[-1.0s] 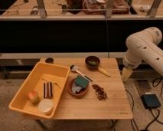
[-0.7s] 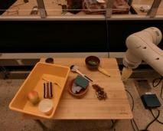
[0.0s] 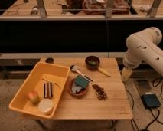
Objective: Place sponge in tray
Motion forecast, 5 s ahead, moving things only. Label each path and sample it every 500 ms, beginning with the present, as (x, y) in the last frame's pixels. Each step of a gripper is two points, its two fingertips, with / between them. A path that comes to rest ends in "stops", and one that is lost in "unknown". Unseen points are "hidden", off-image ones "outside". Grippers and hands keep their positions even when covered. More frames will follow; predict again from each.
robot's right gripper: (123, 78)/(126, 60) (123, 78)/(126, 60) (123, 78)/(126, 60) (123, 78)/(126, 60) (122, 79)/(124, 61) (104, 83)/(106, 66) (85, 89)/(87, 72) (78, 91)/(79, 74) (79, 90)/(80, 73) (79, 86)/(81, 72) (80, 86)/(81, 75)

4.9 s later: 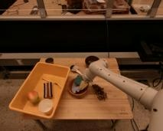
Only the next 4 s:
green sponge: (81, 82) (80, 80) (80, 78) (72, 72) (63, 68) (54, 70) (45, 72) (52, 69) (56, 67)
robot's right gripper: (80, 87)/(81, 73) (80, 83)/(81, 78) (81, 78)/(81, 78) (77, 70)/(77, 69) (61, 67)/(61, 66) (45, 70)/(45, 69) (47, 71)/(47, 70) (57, 68)/(57, 65) (59, 73)/(59, 61)

